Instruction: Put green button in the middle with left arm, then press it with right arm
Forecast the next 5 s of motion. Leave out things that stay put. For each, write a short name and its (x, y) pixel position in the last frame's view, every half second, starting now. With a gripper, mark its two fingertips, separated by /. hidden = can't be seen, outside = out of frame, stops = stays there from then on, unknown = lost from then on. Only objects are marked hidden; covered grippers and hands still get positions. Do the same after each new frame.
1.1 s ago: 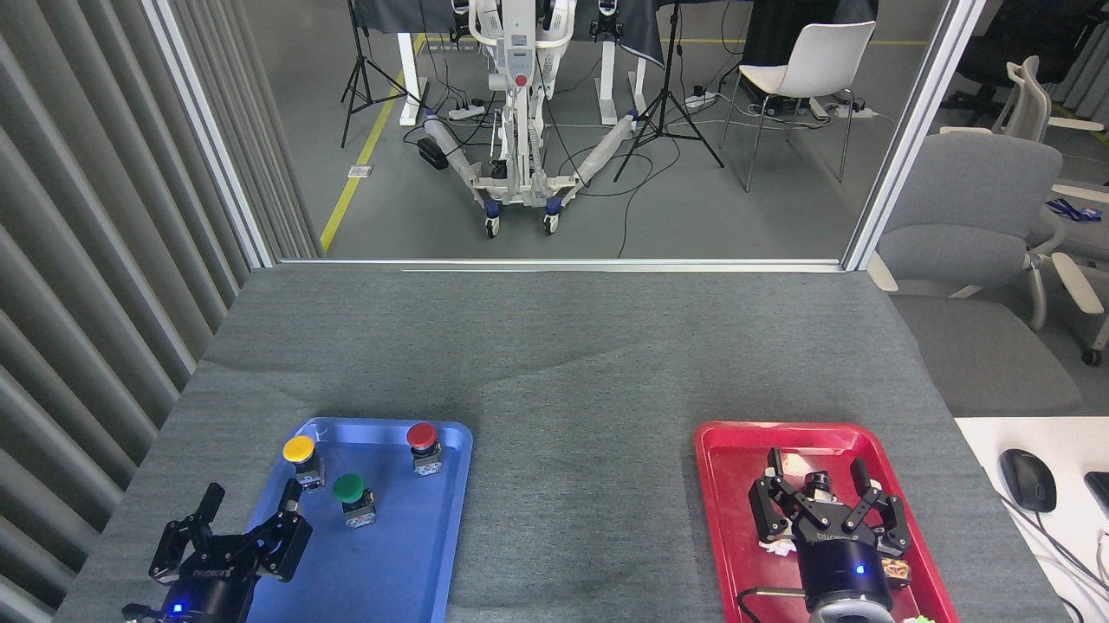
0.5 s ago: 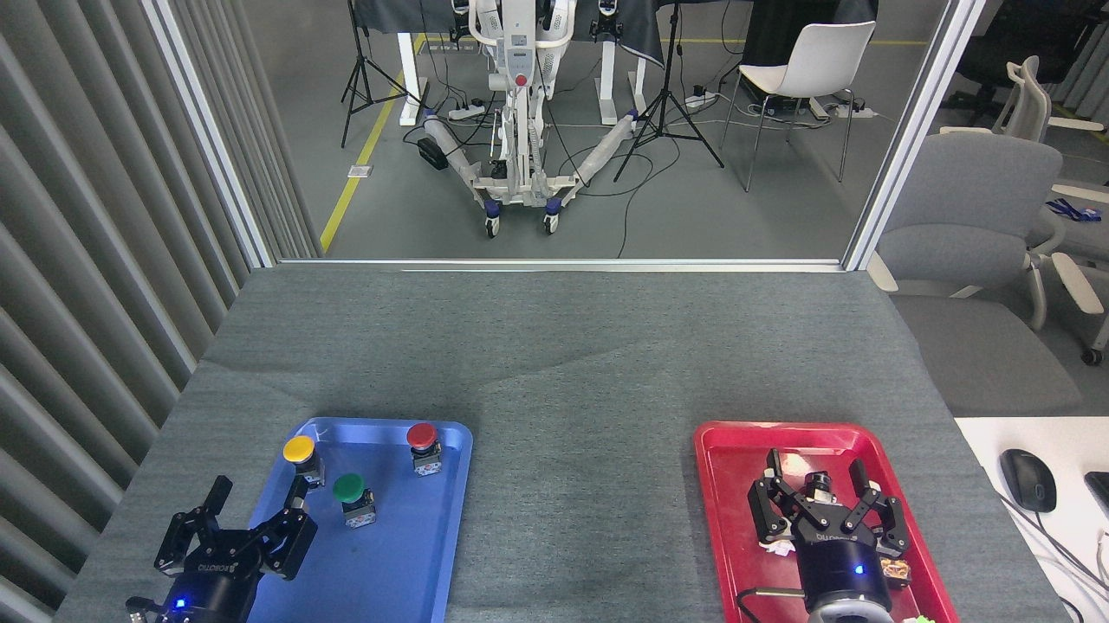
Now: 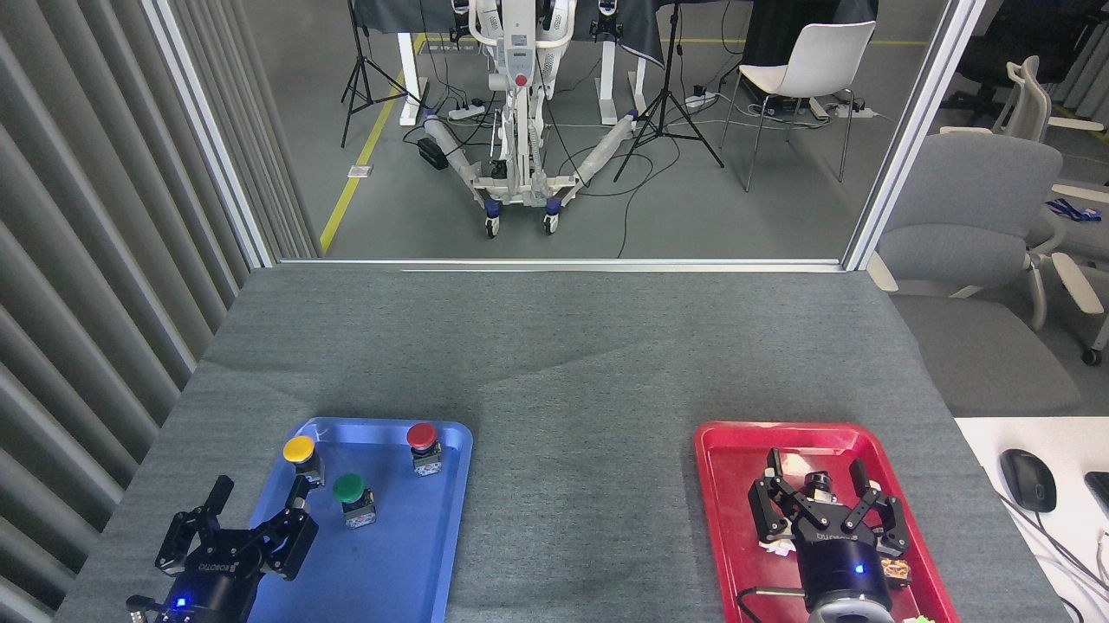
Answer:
robot's left gripper: (228, 471)/(298, 470) (227, 475)/(297, 474) (222, 476)/(293, 474) (222, 476)/(293, 474) (223, 476)/(294, 474) (225, 482)/(296, 475) (294, 519)/(365, 507) (326, 523)/(394, 509) (326, 503)/(393, 489) (343, 489)/(372, 484) (378, 482)/(378, 482)

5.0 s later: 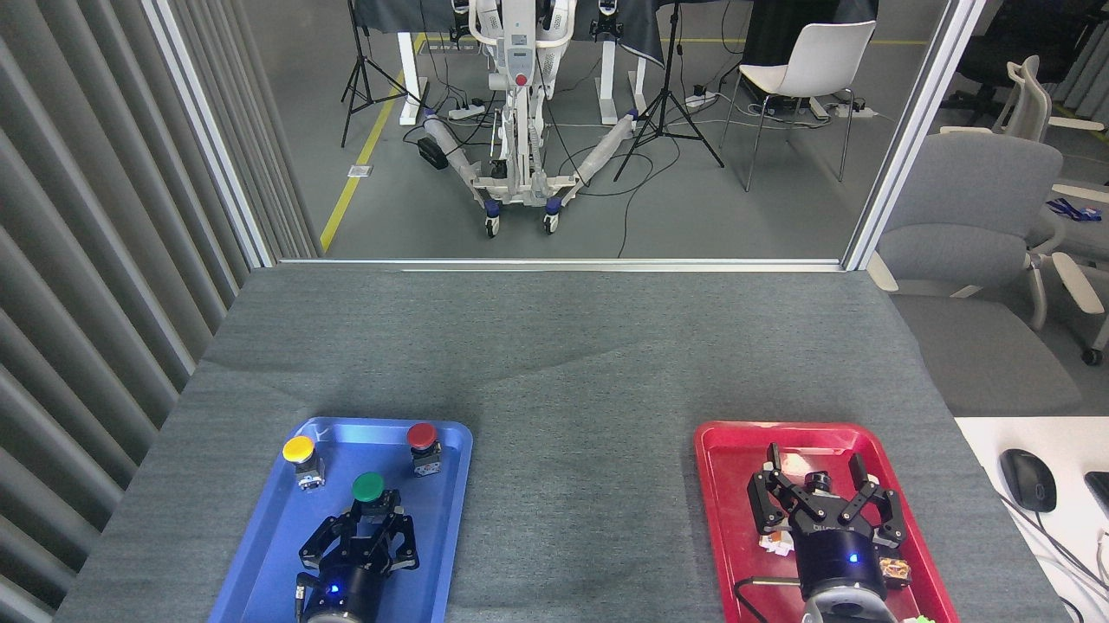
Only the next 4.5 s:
green push button: (371, 500) (522, 476) (592, 508) (590, 516) stops
robot's left gripper: (378, 482)/(378, 482) (543, 460)/(543, 460) (602, 494)/(603, 495) (577, 493)/(616, 520) (571, 486)/(630, 526) (324, 479)/(400, 489) (247, 477)/(324, 482) (246, 463)/(321, 474) (257, 461)/(330, 476) (259, 453)/(332, 468)
robot's right gripper: (849, 454)/(773, 446) (834, 452)/(758, 446) (826, 442)/(751, 435) (812, 431)/(735, 426) (818, 425)/(742, 419) (755, 418)/(735, 419) (648, 464)/(648, 464) (594, 492)/(594, 492) (591, 509)/(591, 509) (601, 497)/(587, 501)

